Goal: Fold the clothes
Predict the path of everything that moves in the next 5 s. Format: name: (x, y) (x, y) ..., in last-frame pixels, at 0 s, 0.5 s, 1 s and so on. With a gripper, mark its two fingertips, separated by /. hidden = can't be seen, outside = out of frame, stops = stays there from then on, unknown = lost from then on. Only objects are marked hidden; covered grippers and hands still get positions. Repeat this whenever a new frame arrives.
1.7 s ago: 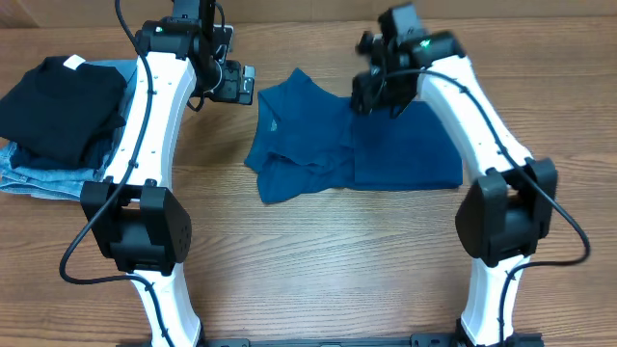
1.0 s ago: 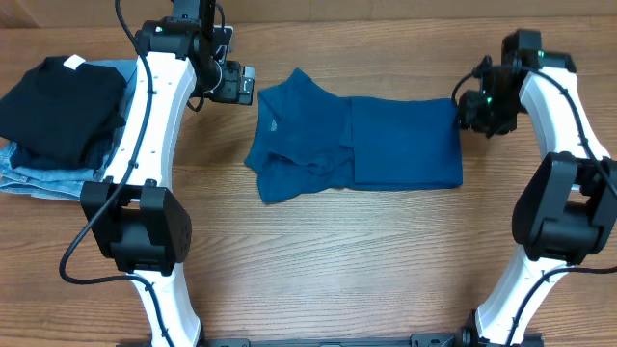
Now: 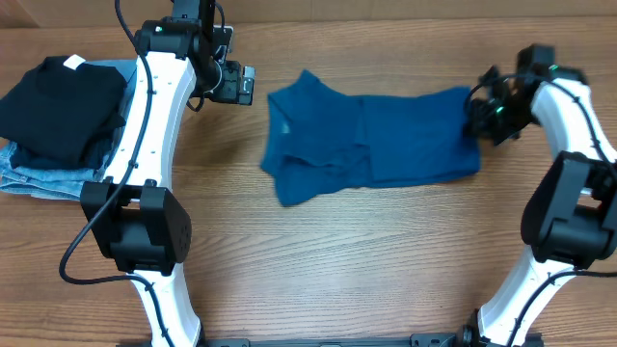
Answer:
dark blue t-shirt: (366, 140) (371, 138) (375, 136) stops
robot's left gripper: (201, 93)/(247, 96) (201, 91)/(247, 94) (200, 90)/(246, 93) (197, 90)/(244, 93) (208, 89)/(251, 91) (319, 96)/(319, 96) (337, 155)/(337, 155) (333, 162)/(333, 162) (348, 113)/(348, 113) (346, 88)/(346, 88) (342, 101)/(342, 101)
robot's right gripper: (465, 132)/(465, 132) (510, 93)/(510, 93) (402, 90)/(402, 90) (365, 112)/(366, 112) (336, 121)/(370, 107) (406, 99)/(408, 99) (402, 105)/(403, 105) (395, 116)/(405, 115) (395, 102)/(409, 101) (396, 131)/(396, 131) (388, 163)/(388, 163)

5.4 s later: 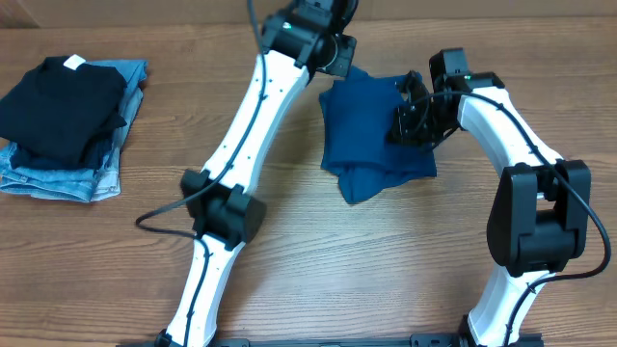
dark blue t-shirt: (378, 133) (378, 133) (378, 133) (378, 133) (378, 133) (378, 133) (379, 134) (380, 134) (382, 135) (379, 131) (336, 89)
robot's left gripper: (329, 55)/(330, 56) (303, 106)/(346, 110) (314, 123)/(354, 122) (314, 128)/(353, 123) (322, 126)/(359, 117) (328, 129)/(362, 120) (335, 132)/(372, 124) (349, 130)/(377, 125) (365, 130)/(368, 130) (371, 129)/(375, 129) (326, 71)/(331, 71)
robot's right gripper: (384, 139)/(385, 139) (382, 118)/(396, 117) (387, 122)/(387, 122) (385, 133)/(385, 133) (385, 135)/(385, 135) (385, 135)/(385, 135) (385, 135)/(385, 135) (385, 135)/(385, 135) (384, 136)/(384, 136) (444, 86)/(449, 87) (476, 93)/(487, 97)

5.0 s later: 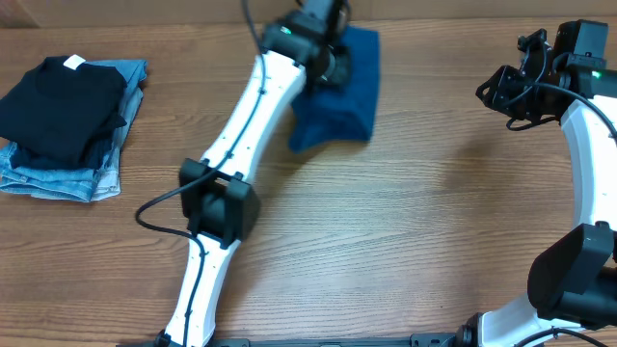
dark blue t-shirt: (336, 89) (222, 54) (108, 61) (81, 71) (79, 87) (75, 98) (70, 104) (67, 104) (73, 106) (83, 110) (79, 108)
robot's left gripper: (326, 71)/(331, 71) (192, 22)/(197, 19) (68, 42)/(72, 38) (42, 55)/(45, 50) (48, 74)/(51, 69) (31, 106)/(34, 100) outside/(22, 88) outside (43, 102)/(43, 102) (71, 131)/(71, 131) (13, 104)/(15, 103)
robot's right gripper: (476, 93)/(487, 97) (471, 95)/(490, 102) (470, 97)/(490, 105) (470, 100)/(489, 107) (469, 102)/(489, 109) (469, 102)/(489, 110) (468, 102)/(490, 110) stops

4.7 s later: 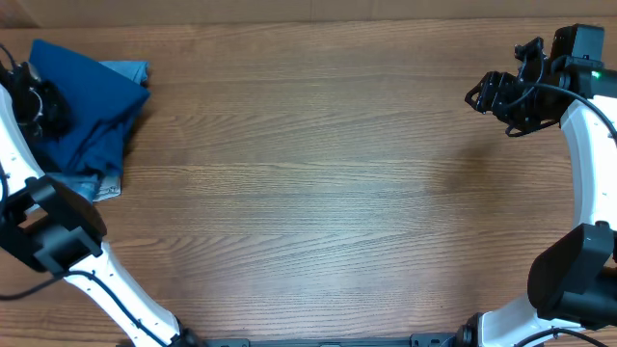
robot's left gripper: (61, 124)/(61, 124) (11, 121)/(11, 121) (17, 123)/(17, 122) outside/(6, 3) outside/(18, 13) stops
robot's right gripper: (465, 100)/(493, 110) (465, 100)/(493, 110) (462, 97)/(497, 110) (467, 96)/(508, 112) (467, 96)/(508, 113) (468, 95)/(509, 111) (475, 70)/(548, 50) (506, 259)/(588, 227) (462, 267)/(527, 243) (432, 216)/(488, 197) (438, 199)/(499, 177)

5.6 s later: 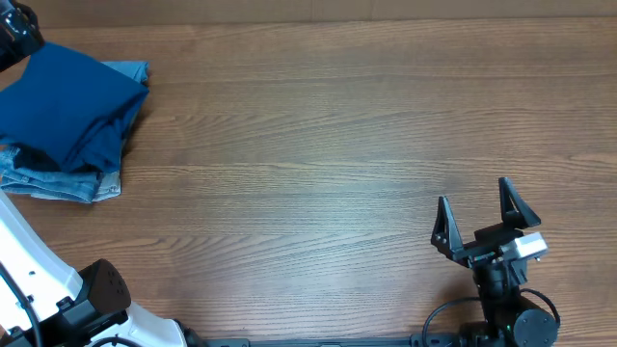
robot's left gripper: outside/(19, 13) outside/(19, 13) outside/(19, 13) outside/(19, 13) outside/(1, 53) (66, 241)/(132, 207) (122, 190)/(177, 181) (125, 212)/(177, 197) (125, 215)/(178, 200) (140, 209)/(195, 201) (145, 207)/(200, 201)
robot's right gripper: (438, 195)/(497, 179) (428, 196)/(480, 186) (427, 198)/(478, 191) stops

